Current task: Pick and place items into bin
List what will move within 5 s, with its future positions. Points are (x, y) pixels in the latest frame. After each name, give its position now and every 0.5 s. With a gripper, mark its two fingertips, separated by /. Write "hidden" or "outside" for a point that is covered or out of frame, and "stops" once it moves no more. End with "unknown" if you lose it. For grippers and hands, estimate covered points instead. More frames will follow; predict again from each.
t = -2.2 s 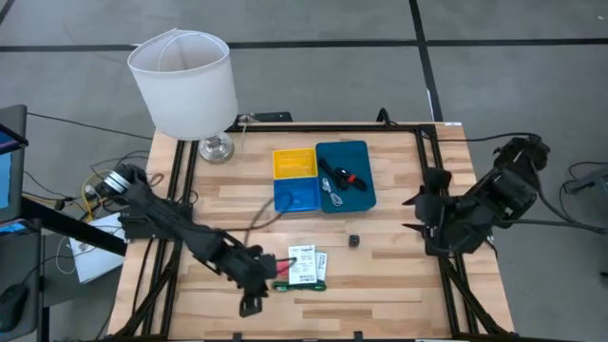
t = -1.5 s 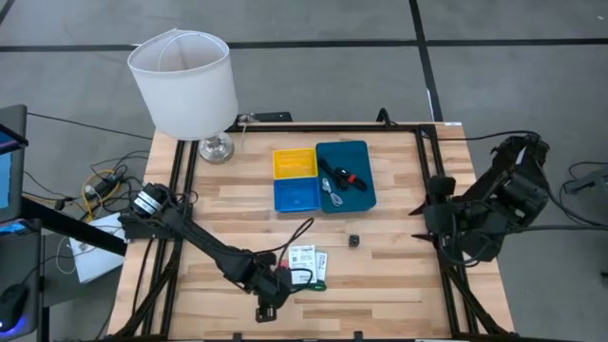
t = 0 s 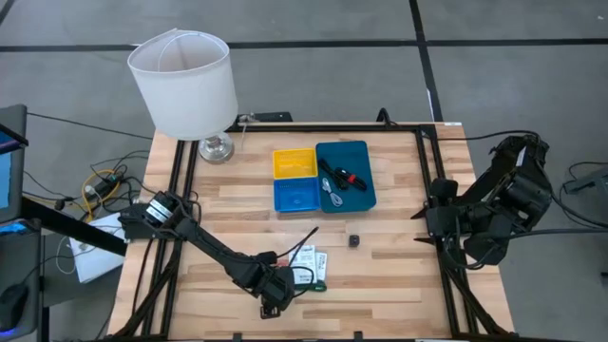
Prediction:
green coiled cable: (299, 286) (300, 294) (300, 321) (302, 284) (312, 216) (310, 161) (327, 139) (331, 139) (330, 142) stops
robot's left gripper: (276, 284)/(277, 295) (274, 301)/(274, 302) (275, 323)/(275, 323) (276, 282)/(276, 282) (288, 219)/(288, 219) (282, 170)/(282, 170) (303, 145)/(303, 145) (304, 154)/(304, 154) (301, 161)/(301, 161) stops
robot's right gripper: (415, 239)/(411, 219) (414, 239)/(411, 219) (414, 239)/(411, 219) (407, 250)/(404, 230) (405, 270)/(398, 248) (383, 206)/(388, 186) (362, 162)/(374, 147) (338, 158)/(352, 143) (323, 149)/(333, 134) (319, 150)/(328, 135) (322, 146)/(322, 145)

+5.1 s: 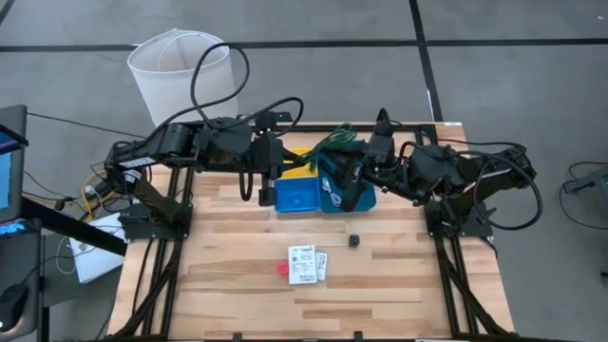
green coiled cable: (329, 144) (340, 127) (358, 114) (361, 137) (347, 164) (339, 175) stops
robot's left gripper: (303, 162)/(303, 163) (288, 189)/(288, 192) (266, 180)/(266, 183) (263, 179)/(263, 183) (263, 179)/(263, 183) (269, 177)/(270, 181) (247, 147)/(248, 151) (247, 170)/(248, 172) (252, 186)/(252, 188) stops
robot's right gripper: (322, 146)/(322, 145) (339, 124)/(339, 123) (355, 115)/(355, 115) (348, 137)/(348, 137) (348, 152)/(349, 151) (348, 155)/(353, 147) (350, 168)/(355, 159) (330, 182)/(335, 172) (320, 209)/(322, 197) (348, 216)/(347, 207) (355, 237)/(354, 225)

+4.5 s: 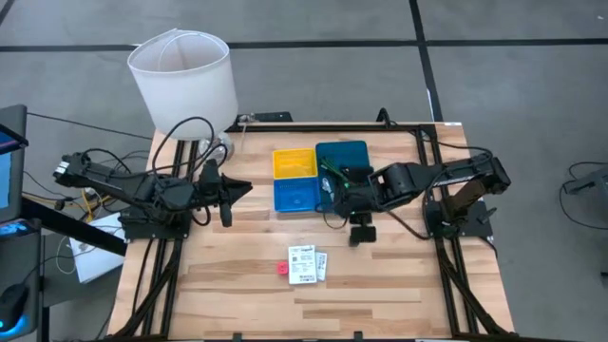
robot's right gripper: (347, 213)/(346, 203) (355, 235)/(354, 224) (357, 248)/(355, 232) (357, 248)/(355, 232) (354, 249)/(353, 232) (355, 247)/(354, 231) (355, 247)/(354, 231) (356, 248)/(356, 232) (352, 248)/(352, 232) stops

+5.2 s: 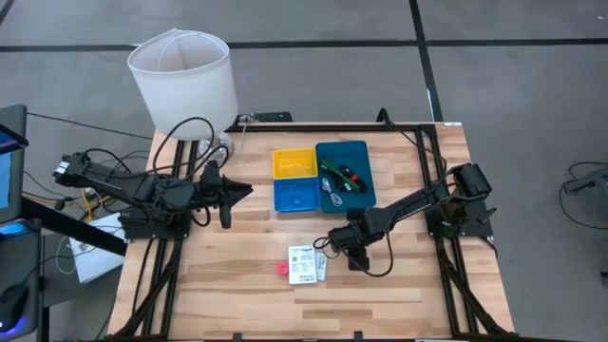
robot's left gripper: (252, 186)/(253, 188) (252, 186)/(253, 188) (252, 186)/(253, 188) (252, 186)/(253, 188) (252, 186)/(253, 189) (251, 205)/(251, 207) (252, 232)/(252, 234) (249, 257)/(249, 259) (257, 273)/(256, 276) (262, 257)/(261, 267) (262, 254)/(262, 265)
robot's right gripper: (351, 248)/(351, 238) (346, 242)/(346, 233) (316, 220)/(317, 212) (304, 196)/(306, 188) (303, 199)/(305, 185) (320, 211)/(321, 198) (322, 221)/(322, 207) (322, 221)/(323, 207) (322, 221)/(322, 207) (324, 225)/(324, 210) (330, 227)/(330, 213)

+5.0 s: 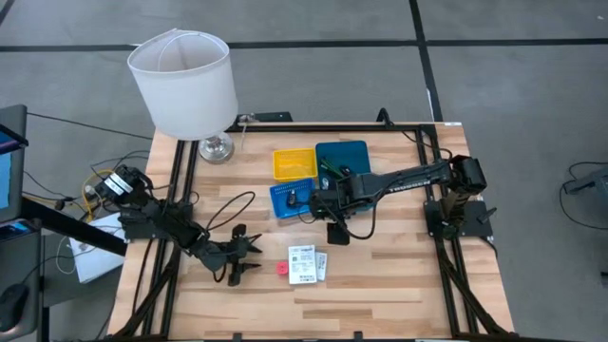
pink charger plug: (282, 268) (282, 268) (282, 268) (282, 268) (282, 268) (282, 266) (278, 254) (273, 242) (270, 224) (272, 204) (275, 203)
robot's left gripper: (262, 254)/(262, 265) (272, 262)/(272, 274) (276, 263)/(276, 275) (277, 262)/(277, 273) (280, 261)/(280, 273) (283, 260)/(282, 270) (283, 263)/(283, 271) (276, 259)/(277, 267) (270, 218)/(272, 226) (272, 198)/(275, 206) (273, 199)/(276, 208)

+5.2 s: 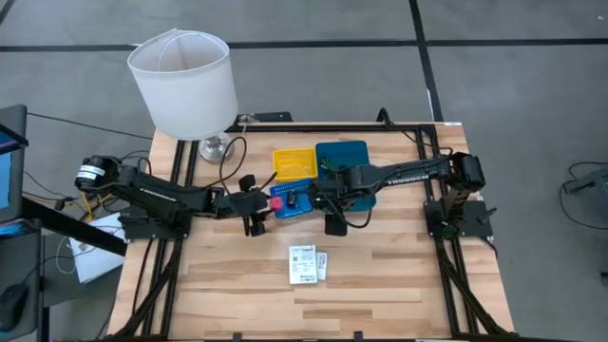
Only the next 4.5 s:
robot's left gripper: (273, 198)/(276, 208) (274, 195)/(278, 207) (270, 225)/(273, 234) (264, 242)/(269, 249) (267, 240)/(273, 245) (257, 250)/(261, 260) (251, 253)/(253, 264) stops
robot's right gripper: (328, 219)/(329, 205) (328, 219)/(329, 205) (332, 229)/(335, 215) (326, 243)/(328, 230) (328, 250)/(328, 235) (315, 258)/(326, 249) (307, 274)/(314, 273) (294, 300)/(297, 302) (292, 311)/(295, 312) (275, 319)/(279, 317)

